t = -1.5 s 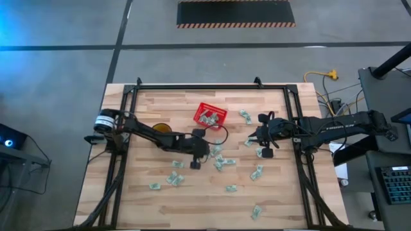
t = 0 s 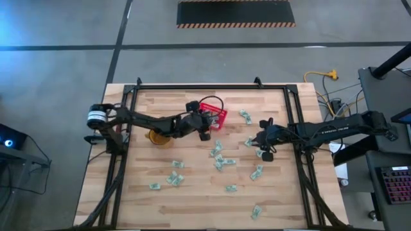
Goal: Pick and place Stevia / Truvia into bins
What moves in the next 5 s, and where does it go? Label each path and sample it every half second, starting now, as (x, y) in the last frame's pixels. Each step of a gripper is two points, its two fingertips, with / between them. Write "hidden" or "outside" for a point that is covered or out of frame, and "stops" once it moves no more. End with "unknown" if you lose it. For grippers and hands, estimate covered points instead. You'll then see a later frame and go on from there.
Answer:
green sweetener packet: (249, 142) (249, 142) (248, 141) (246, 140) (240, 131) (229, 110) (218, 112) (218, 115) (217, 117) stops
robot's left gripper: (210, 113)/(213, 119) (207, 129)/(208, 136) (205, 133)/(207, 141) stops
robot's right gripper: (251, 145)/(251, 142) (253, 142)/(253, 137) (250, 141)/(251, 136) (247, 140)/(248, 139) (239, 132)/(239, 132) (233, 110)/(233, 110) (223, 111)/(223, 111) (220, 108)/(220, 108) (228, 113)/(230, 109) (246, 118)/(247, 114) (246, 120)/(249, 116)

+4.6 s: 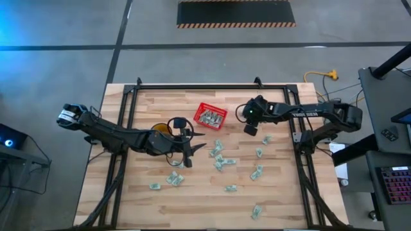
green sweetener packet: hidden hidden hidden hidden hidden (223, 116) (221, 117) (217, 119) stops
robot's left gripper: (204, 134)/(206, 142) (204, 134)/(206, 142) (205, 134)/(206, 142) (204, 135)/(205, 142) (204, 135)/(205, 142) (204, 135)/(205, 142) (204, 135)/(205, 142) (204, 135)/(205, 143) (201, 137)/(202, 144) (187, 154)/(187, 161) (184, 161)/(183, 167)
robot's right gripper: (248, 119)/(249, 115) (247, 120)/(250, 116) (248, 123)/(250, 119) (248, 120)/(248, 120) (240, 130)/(240, 130) (226, 119)/(226, 119) (219, 114)/(219, 114) (217, 116)/(218, 111) (225, 118)/(226, 114) (237, 137)/(236, 133) (247, 152)/(246, 148)

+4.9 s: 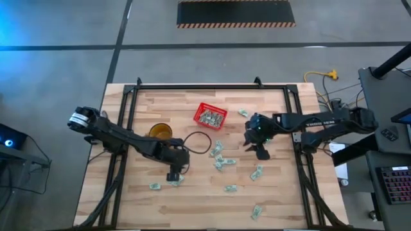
robot's left gripper: (185, 160)/(184, 167) (180, 161)/(179, 167) (180, 163)/(180, 164) (198, 151)/(198, 152) (210, 122)/(210, 122) (209, 109)/(209, 109) (209, 108)/(210, 112) (210, 116)/(211, 122) (204, 132)/(205, 139) (203, 137)/(204, 143) (203, 137)/(204, 144)
robot's right gripper: (246, 151)/(244, 147) (247, 151)/(246, 148) (247, 151)/(246, 148) (247, 151)/(246, 148) (247, 151)/(246, 149) (247, 151)/(246, 149) (246, 151)/(245, 148) (246, 125)/(246, 123) (245, 114)/(247, 111) (239, 116)/(242, 110) (242, 115)/(246, 109)

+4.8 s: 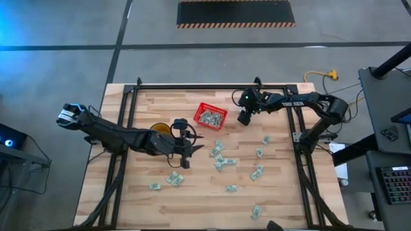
green sweetener packet: (243, 113) (243, 113) (243, 113) (238, 111) (225, 111) (217, 114) (215, 117) stops
robot's left gripper: (203, 137)/(204, 143) (203, 137)/(204, 144) (203, 137)/(203, 144) (203, 137)/(203, 144) (203, 137)/(203, 144) (203, 137)/(203, 144) (201, 139)/(202, 145) (187, 161)/(186, 167) (176, 173)/(177, 178) (171, 175)/(173, 180) (172, 175)/(174, 180)
robot's right gripper: (241, 113)/(245, 107) (242, 117)/(246, 111) (243, 116)/(244, 114) (239, 114)/(239, 114) (222, 111)/(222, 111) (219, 112)/(219, 111) (222, 117)/(223, 111) (239, 138)/(238, 133) (242, 147)/(241, 142) stops

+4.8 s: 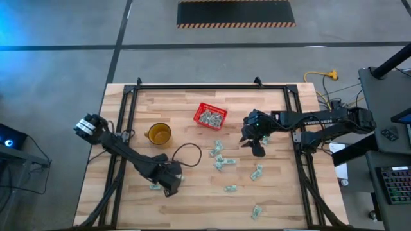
robot's left gripper: (172, 175)/(174, 180) (172, 175)/(174, 181) (172, 178)/(172, 178) (179, 178)/(179, 178) (202, 143)/(202, 143) (203, 112)/(203, 112) (205, 106)/(205, 107) (206, 109)/(206, 112) (207, 113)/(208, 118) (202, 137)/(202, 142) (197, 146)/(197, 152)
robot's right gripper: (242, 147)/(241, 143) (242, 146)/(241, 143) (242, 146)/(241, 143) (242, 146)/(241, 143) (241, 146)/(241, 143) (241, 146)/(241, 143) (241, 146)/(241, 143) (241, 146)/(241, 143) (239, 150)/(238, 148) (232, 161)/(231, 159) (226, 165)/(225, 163)

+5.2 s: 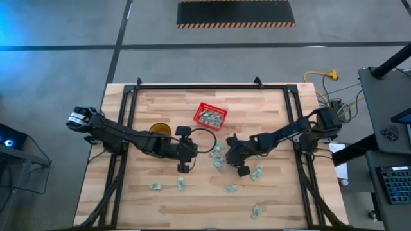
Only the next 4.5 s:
green sweetener packet: (230, 162) hidden hidden hidden (234, 160) (234, 160) (235, 161) (233, 155) (223, 128) (219, 115)
robot's right gripper: (227, 163)/(226, 160) (227, 162)/(226, 160) (230, 159)/(230, 156) (229, 158)/(228, 156) (233, 156)/(233, 151) (234, 158)/(234, 152) (235, 157)/(235, 157) (231, 153)/(231, 153) (218, 121)/(218, 121) (219, 109)/(219, 109)

